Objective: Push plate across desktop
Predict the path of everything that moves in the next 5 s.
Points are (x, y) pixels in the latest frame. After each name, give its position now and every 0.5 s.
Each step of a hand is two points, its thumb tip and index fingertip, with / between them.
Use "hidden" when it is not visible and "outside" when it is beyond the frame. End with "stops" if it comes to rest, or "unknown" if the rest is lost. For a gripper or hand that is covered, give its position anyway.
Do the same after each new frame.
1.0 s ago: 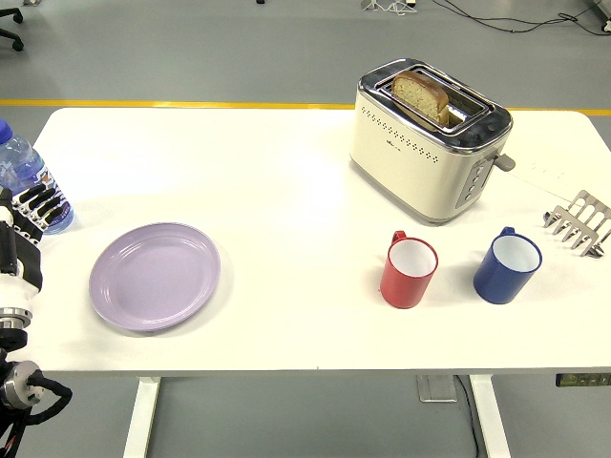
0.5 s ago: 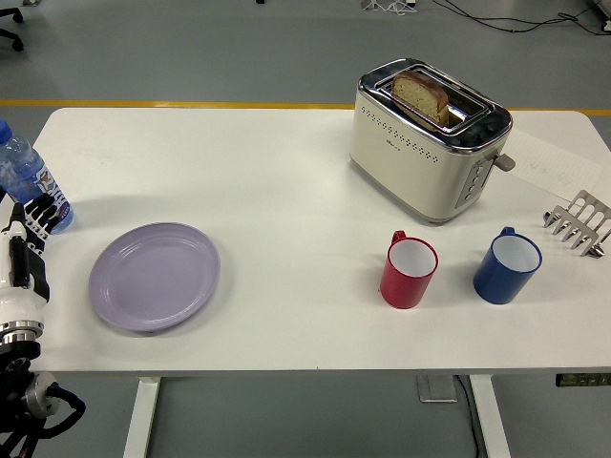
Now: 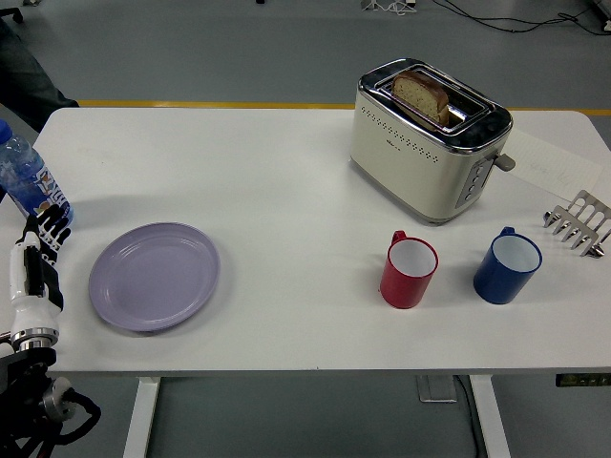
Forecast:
purple plate: (155, 277) (155, 277) (161, 274) (178, 268) (211, 262) (245, 268) (288, 282) (305, 286) stops
black and white robot hand: (32, 217)/(55, 207) (54, 224)/(77, 215) (74, 223)/(96, 214) (97, 221)/(120, 214) (136, 218)/(160, 212) (178, 219)/(200, 215) (225, 221)/(250, 219) (242, 209)/(267, 208) (187, 174)/(214, 169) (99, 157)/(130, 154) (26, 168)/(43, 161)

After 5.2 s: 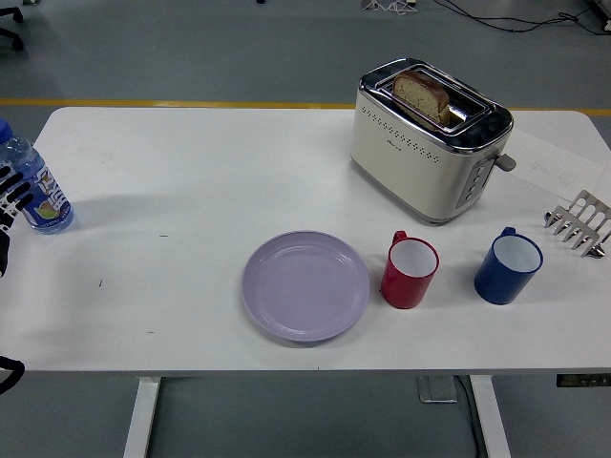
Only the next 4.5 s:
black and white robot hand: (0, 180)/(7, 170) (0, 203)/(19, 182) (0, 216)/(29, 191) (0, 216)/(29, 190) (0, 218)/(28, 192) (0, 218)/(29, 193) (0, 215)/(25, 190) (0, 212)/(23, 187) stops

